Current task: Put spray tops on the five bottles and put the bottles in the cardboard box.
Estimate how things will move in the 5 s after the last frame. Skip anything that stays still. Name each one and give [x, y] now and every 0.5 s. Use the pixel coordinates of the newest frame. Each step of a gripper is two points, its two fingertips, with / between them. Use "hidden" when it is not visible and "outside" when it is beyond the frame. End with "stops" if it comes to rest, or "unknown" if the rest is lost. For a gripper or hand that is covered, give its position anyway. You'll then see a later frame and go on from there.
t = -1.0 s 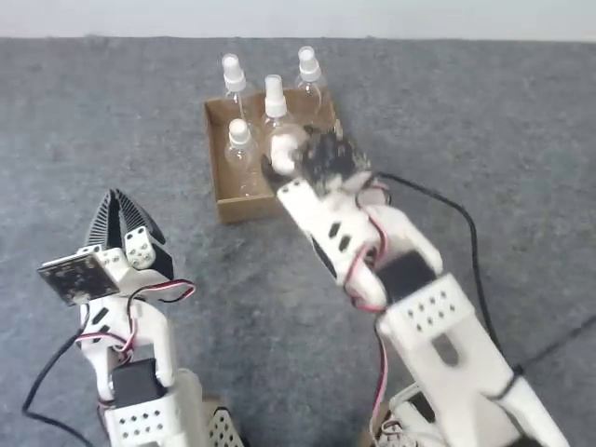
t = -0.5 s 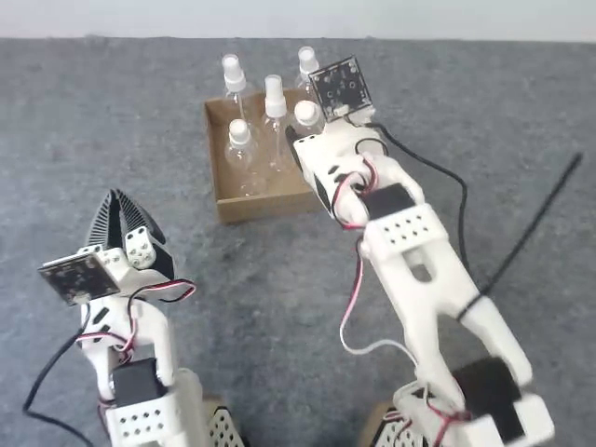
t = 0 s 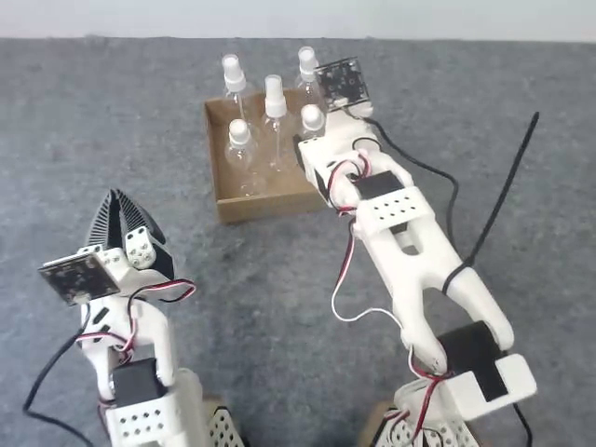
clear spray bottle with white top: [315, 146] [320, 154] [324, 154] [327, 154] stops
left gripper: [111, 190]/[117, 189] [111, 190]/[117, 189] [107, 187]/[113, 186] [102, 185]/[108, 184] [101, 184]/[107, 183] [101, 184]/[107, 183] [103, 184]/[109, 183] [112, 183]/[118, 182] [121, 181]/[128, 181] [126, 181]/[147, 174] [134, 183]/[159, 175]
right gripper: [295, 137]/[335, 133] [300, 149]/[339, 143] [303, 153]/[341, 147] [307, 157]/[343, 150] [305, 161]/[344, 152] [304, 163]/[344, 153] [305, 166]/[345, 156] [306, 173]/[346, 162] [307, 179]/[347, 168] [311, 188]/[351, 177] [340, 217]/[367, 208]

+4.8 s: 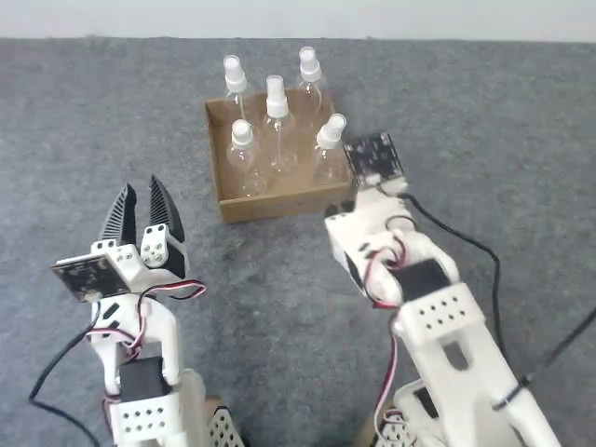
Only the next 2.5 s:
left gripper: [128, 183]/[153, 175] [144, 183]/[170, 176] [163, 195]/[187, 189] [181, 208]/[204, 202] [193, 246]/[218, 242] [197, 277]/[222, 273]
right gripper: [331, 207]/[362, 196] [354, 233]/[375, 227] [357, 246]/[376, 241] [360, 260]/[378, 255] [366, 296]/[383, 290] [370, 316]/[386, 310]

